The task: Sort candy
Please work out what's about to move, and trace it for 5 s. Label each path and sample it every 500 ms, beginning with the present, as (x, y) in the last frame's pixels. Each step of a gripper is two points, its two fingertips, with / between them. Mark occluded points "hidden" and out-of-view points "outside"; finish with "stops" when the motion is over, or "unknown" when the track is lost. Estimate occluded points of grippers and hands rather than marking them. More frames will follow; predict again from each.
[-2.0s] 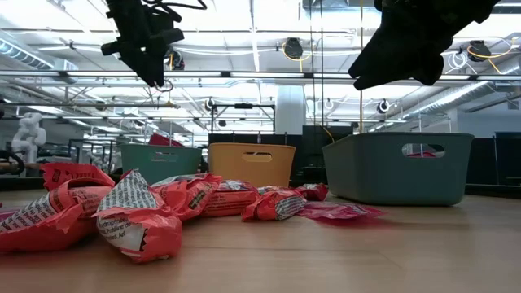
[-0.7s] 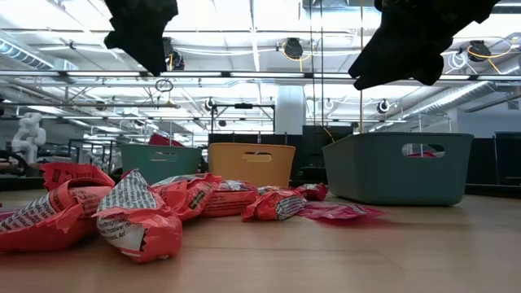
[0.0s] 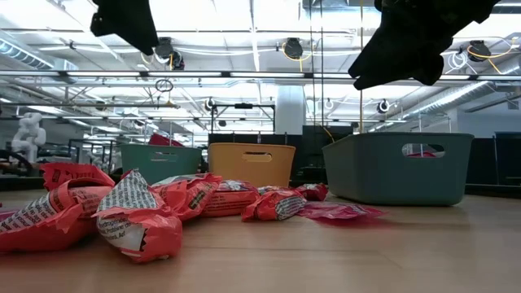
red wrapped candy: hidden hidden hidden hidden hidden hidden hidden hidden hidden (161, 80) (284, 62)
robot's left gripper: (152, 56)/(157, 47) (126, 43)/(129, 31) (60, 50)/(49, 33) (19, 98)/(2, 87) outside outside outside outside (6, 143)/(6, 143) (196, 73)/(196, 73) (310, 51)/(310, 51)
robot's right gripper: (350, 75)/(355, 87) (348, 74)/(354, 85) (345, 69)/(351, 82) stops

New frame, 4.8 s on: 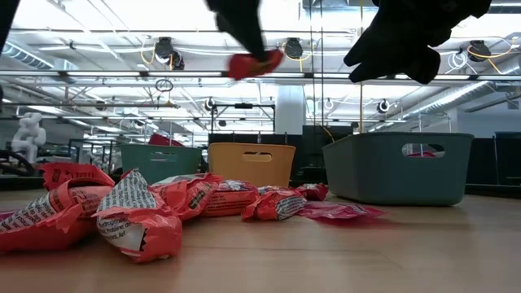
red wrapped candy: (254, 63) (329, 59) (357, 108) (356, 106) hidden hidden hidden hidden hidden hidden hidden
robot's left gripper: (264, 62)/(264, 62) (333, 55)/(333, 54) (360, 100)/(361, 99) (359, 98)/(359, 98) (360, 97)/(364, 94) (359, 98)/(365, 93) (345, 97)/(351, 92) (295, 66)/(299, 60) (223, 55)/(226, 49) (106, 61)/(107, 53) (18, 69)/(12, 59)

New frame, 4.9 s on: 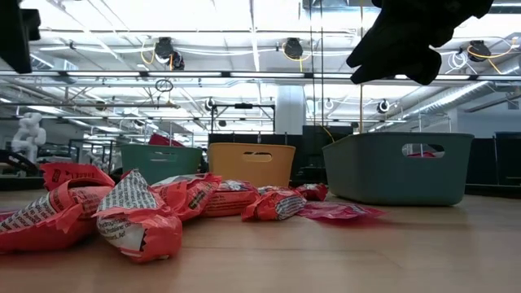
flat pink candy packet: hidden hidden hidden hidden hidden hidden hidden hidden (55, 90) (169, 83) (228, 96)
robot's left gripper: (28, 73)/(24, 64) (11, 60)/(2, 47) (26, 66)/(19, 50) (25, 47)/outside outside outside outside outside (86, 95)/(86, 95) (209, 75)/(209, 75) (246, 87)/(246, 87)

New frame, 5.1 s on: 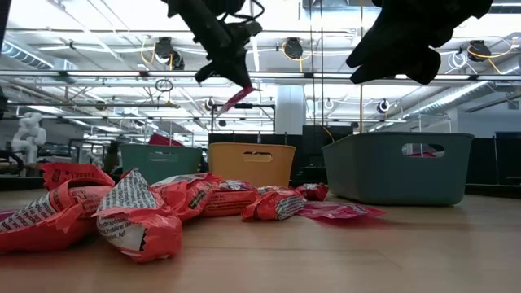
flat pink candy packet: (236, 99) (254, 122) hidden hidden hidden hidden hidden hidden hidden hidden hidden
robot's left gripper: (249, 88)/(249, 88) (247, 101)/(251, 99) (241, 107)/(246, 105) (242, 106)/(246, 104) (249, 99)/(252, 97) (243, 100)/(246, 98) (227, 102)/(230, 101) (194, 97)/(195, 95) (162, 109)/(161, 108) (78, 168)/(71, 170) (37, 160)/(28, 159)
robot's right gripper: (348, 66)/(352, 80) (348, 67)/(352, 81) (348, 68)/(352, 81) (348, 67)/(352, 81) (348, 67)/(352, 81) (348, 67)/(352, 81) (348, 67)/(352, 81) (348, 67)/(352, 81) (348, 66)/(352, 80) (342, 53)/(349, 77) (341, 49)/(349, 80)

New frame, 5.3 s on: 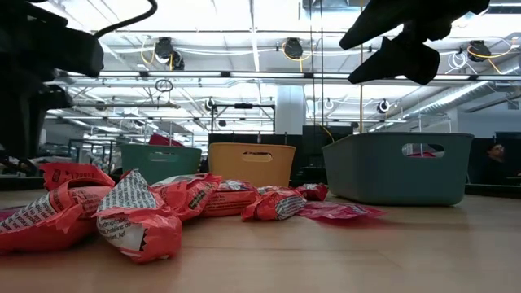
red wrapped candy: hidden hidden hidden hidden hidden hidden hidden hidden hidden (231, 66) (296, 72)
robot's left gripper: (28, 159)/(20, 157) outside outside outside outside outside outside outside (62, 78)/(62, 78) (206, 66)/(206, 66) (295, 64)/(295, 64)

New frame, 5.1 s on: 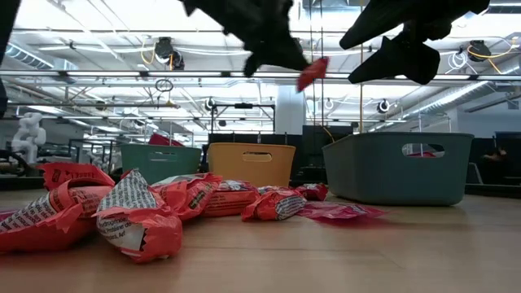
red wrapped candy: (313, 73) (352, 96) hidden hidden hidden hidden hidden hidden hidden hidden hidden
robot's left gripper: (307, 69)/(307, 69) (345, 90)/(347, 89) (347, 95)/(348, 94) (339, 91)/(341, 90) (301, 98)/(302, 96) (266, 101)/(266, 100) (193, 76)/(192, 74) (148, 116)/(147, 115) (140, 123)/(139, 122) (124, 122)/(122, 121) (115, 122)/(113, 120)
robot's right gripper: (341, 49)/(349, 80) (341, 49)/(349, 80) (341, 49)/(350, 80) (341, 49)/(349, 80) (341, 49)/(349, 80) (340, 48)/(349, 80) (340, 49)/(349, 80) (340, 49)/(349, 80) (293, 60)/(305, 78) (290, 134)/(300, 135) (292, 161)/(301, 161)

